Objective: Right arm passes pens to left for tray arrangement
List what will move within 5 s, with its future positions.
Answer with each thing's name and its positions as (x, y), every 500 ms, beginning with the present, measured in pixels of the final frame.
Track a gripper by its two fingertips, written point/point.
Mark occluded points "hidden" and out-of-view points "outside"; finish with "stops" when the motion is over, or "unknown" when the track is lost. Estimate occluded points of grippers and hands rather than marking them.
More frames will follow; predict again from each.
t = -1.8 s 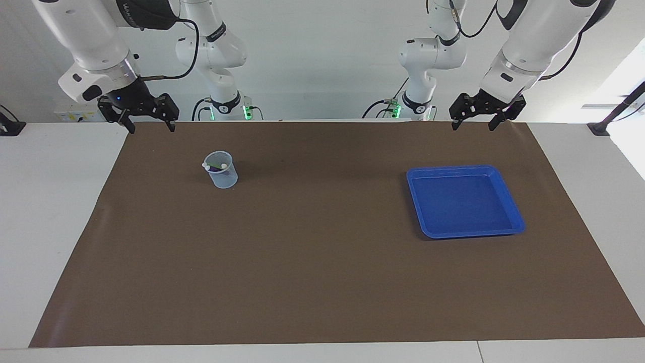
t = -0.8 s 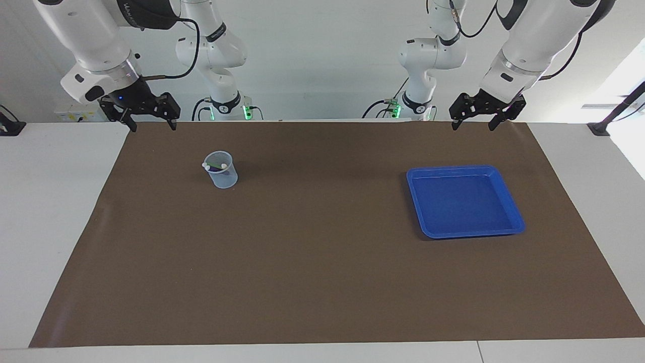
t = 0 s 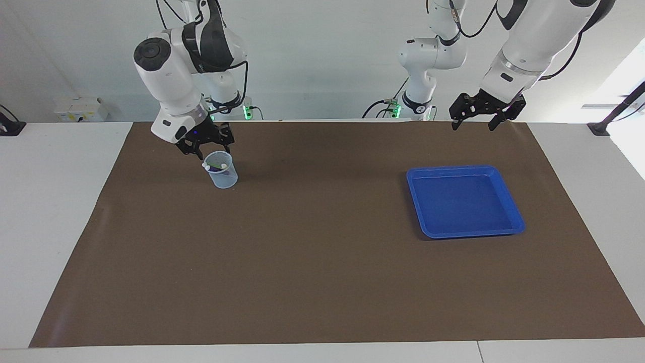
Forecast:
yellow pen: (225, 174) (225, 174) (225, 174) (225, 174) (225, 174) (225, 174) (225, 174) (224, 174) (215, 157) (258, 150) (291, 146)
robot's left gripper: (456, 127)/(490, 127) (456, 127)/(490, 127) (456, 127)/(490, 127) (455, 127)/(489, 127) (455, 126)/(489, 126) (455, 127)/(489, 126) (447, 129)/(473, 122) (440, 132)/(458, 120) (434, 134)/(446, 118) (430, 140)/(429, 118) (413, 149)/(406, 121)
robot's right gripper: (205, 159)/(228, 152) (215, 166)/(227, 161) (223, 167)/(235, 162) (223, 169)/(234, 164) (218, 171)/(230, 166) (218, 171)/(229, 166) (219, 170)/(229, 166) (221, 169)/(226, 167) (207, 157)/(212, 155) (248, 143)/(254, 141) (302, 141)/(307, 141)

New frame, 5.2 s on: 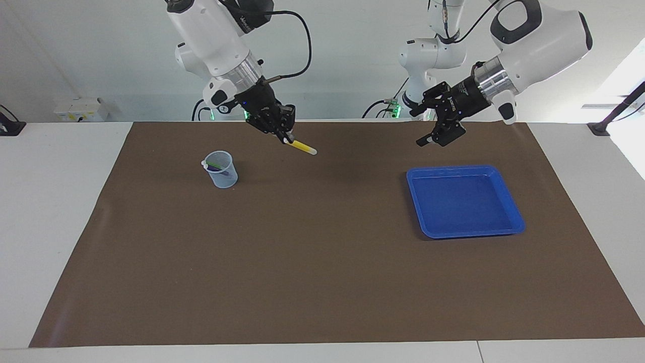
yellow pen: (300, 146) (356, 139) (360, 137) (361, 137) (361, 137) (360, 137) (360, 137) (361, 136) (361, 135) (367, 139) (402, 153)
robot's left gripper: (399, 155)/(392, 127) (374, 157)/(369, 130) (369, 158)/(362, 131) (368, 158)/(360, 132) (365, 154)/(358, 131) (362, 147)/(357, 130) (357, 143)/(353, 128) (357, 140)/(356, 135) (357, 139)/(356, 134) (362, 144)/(361, 139) (399, 158)/(400, 155)
robot's right gripper: (325, 138)/(329, 138) (344, 132)/(348, 132) (346, 129)/(350, 129) (346, 129)/(350, 129) (346, 129)/(350, 129) (345, 130)/(349, 130) (345, 130)/(349, 130) (345, 129)/(349, 129) (344, 129)/(350, 129) (309, 131)/(336, 128) (234, 154)/(262, 139)

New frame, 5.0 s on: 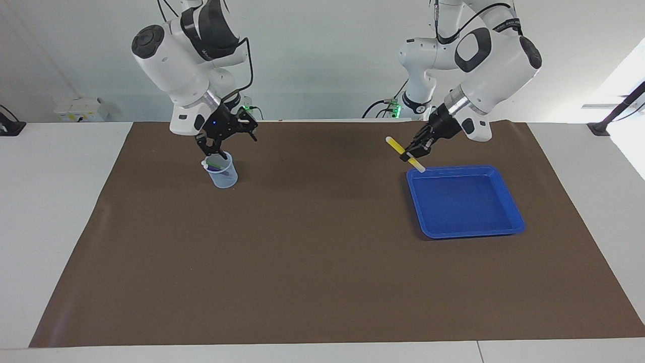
yellow pen: (405, 154) (446, 183) (449, 198) (443, 202) stops
purple pen: (220, 174) (220, 174) (220, 174) (220, 174) (220, 174) (220, 172) (220, 169) (224, 148) (259, 144) (320, 149) (337, 148)
robot's left gripper: (403, 160)/(404, 156) (447, 185)/(452, 184) (445, 204)/(449, 204) (439, 205)/(444, 205) (433, 205)/(451, 204) (432, 204)/(457, 201) (440, 192)/(466, 187) (434, 168)/(452, 155) (422, 152)/(427, 131) (405, 151)/(400, 123) (373, 146)/(369, 122)
robot's right gripper: (229, 156)/(257, 140) (206, 178)/(223, 156) (211, 175)/(219, 164) (206, 173)/(216, 162) (207, 171)/(216, 162) (209, 168)/(214, 163) (209, 166)/(213, 163) (208, 141)/(213, 138) (262, 135)/(267, 134) (309, 135)/(314, 135) (332, 132)/(336, 132)

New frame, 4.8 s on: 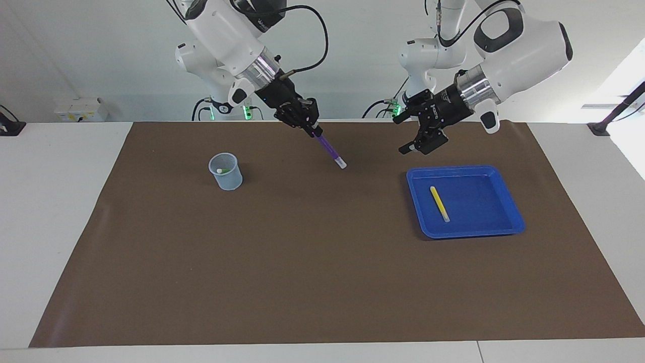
purple pen: (331, 150) (348, 145) (352, 144) (350, 145) (350, 145) (349, 144) (351, 145) (387, 159) (428, 171) (455, 182) (460, 197)
robot's left gripper: (387, 152)/(380, 125) (363, 146)/(359, 124) (362, 154)/(354, 133) (354, 154)/(346, 135) (349, 152)/(345, 141) (347, 149)/(346, 145) (350, 151)/(349, 147) (370, 163)/(369, 160) (432, 175)/(435, 173) (456, 191)/(461, 189) (458, 202)/(462, 201)
robot's right gripper: (326, 134)/(331, 133) (338, 129)/(343, 128) (339, 129)/(343, 128) (338, 130)/(342, 129) (337, 130)/(342, 129) (335, 132)/(340, 131) (328, 130)/(343, 128) (275, 130)/(303, 131) (206, 148)/(237, 144) (207, 179)/(236, 173) (210, 180)/(228, 175)

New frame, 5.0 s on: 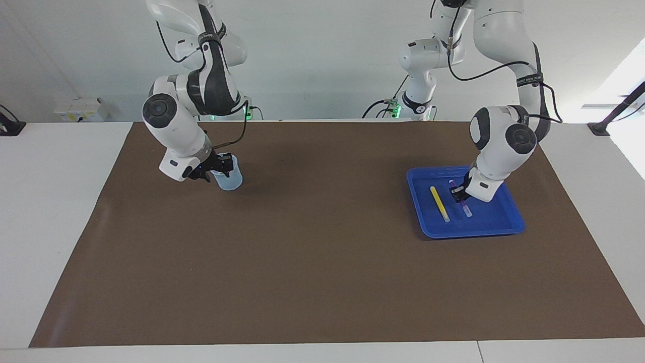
green pen: (225, 176) (225, 176) (226, 175) (227, 174) (227, 173) (222, 156) (261, 142) (318, 136) (351, 131) (357, 130) (358, 131)
robot's left gripper: (457, 203)/(462, 201) (457, 206)/(462, 205) (454, 206)/(473, 202) (452, 206)/(477, 201) (452, 205)/(476, 199) (441, 185)/(462, 174) (415, 162)/(421, 140) (386, 158)/(378, 129) (362, 148)/(350, 120) (355, 138)/(346, 113) (360, 144)/(350, 121)
robot's right gripper: (210, 179)/(228, 175) (210, 175)/(224, 172) (213, 174)/(225, 171) (216, 172)/(221, 171) (216, 171)/(221, 170) (204, 149)/(210, 148) (247, 136)/(252, 135) (303, 128)/(309, 128) (339, 120)/(344, 120) stops

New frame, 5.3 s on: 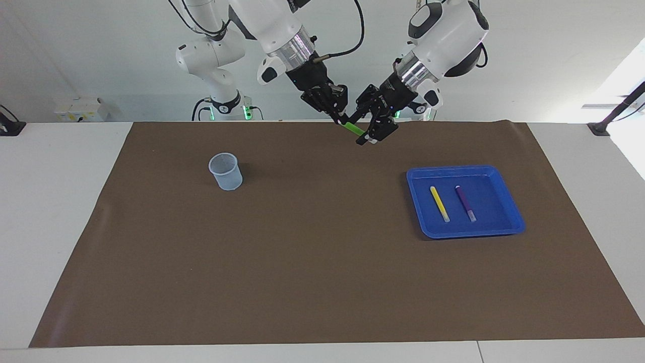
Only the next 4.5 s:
green pen: (359, 132) (359, 132) (359, 132) (359, 132) (365, 134) (425, 152) (469, 177) (484, 192) (482, 198) (478, 202)
robot's left gripper: (358, 143)/(350, 124) (355, 141)/(350, 128) (354, 138)/(352, 133) (355, 138)/(353, 134) (362, 141)/(360, 137) (425, 160)/(425, 157) (471, 182)/(474, 180) (481, 199)/(486, 198) (481, 200)/(485, 199) (477, 199)/(500, 196)
robot's right gripper: (342, 121)/(346, 121) (341, 122)/(346, 122) (341, 122)/(346, 122) (338, 122)/(347, 122) (293, 127)/(319, 129) (206, 139)/(237, 142) (150, 134)/(187, 136) (133, 132)/(171, 133) stops

